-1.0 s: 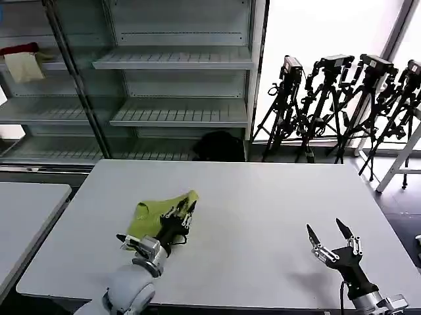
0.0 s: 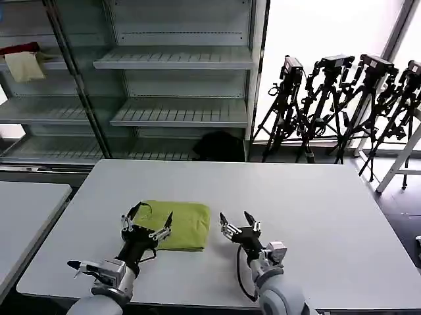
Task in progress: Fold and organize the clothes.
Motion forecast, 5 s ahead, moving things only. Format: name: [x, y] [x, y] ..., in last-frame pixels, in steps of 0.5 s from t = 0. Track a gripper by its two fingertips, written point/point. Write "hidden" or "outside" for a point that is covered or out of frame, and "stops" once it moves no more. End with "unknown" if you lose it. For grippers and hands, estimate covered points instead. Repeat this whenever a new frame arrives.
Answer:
green T-shirt: [170, 226] [170, 226] [170, 226] [176, 225] [197, 223] [227, 220] [233, 220] stops
robot's left gripper: [146, 201]/[172, 209] [132, 208]/[159, 215] [129, 213]/[156, 219] [127, 214]/[154, 220] [125, 215]/[152, 221] [128, 215]/[155, 221] [126, 214]/[154, 220] [134, 218]/[163, 224] [129, 236]/[157, 241] [129, 247]/[158, 252] [132, 247]/[160, 252]
robot's right gripper: [229, 210]/[250, 209] [199, 217]/[214, 215] [201, 216]/[201, 216] [206, 212]/[206, 212] [226, 209]/[226, 209] [257, 209]/[277, 206] [279, 208]/[300, 204] [308, 196]/[334, 193] [341, 241]/[372, 243] [350, 261]/[385, 265] [348, 266]/[382, 269]

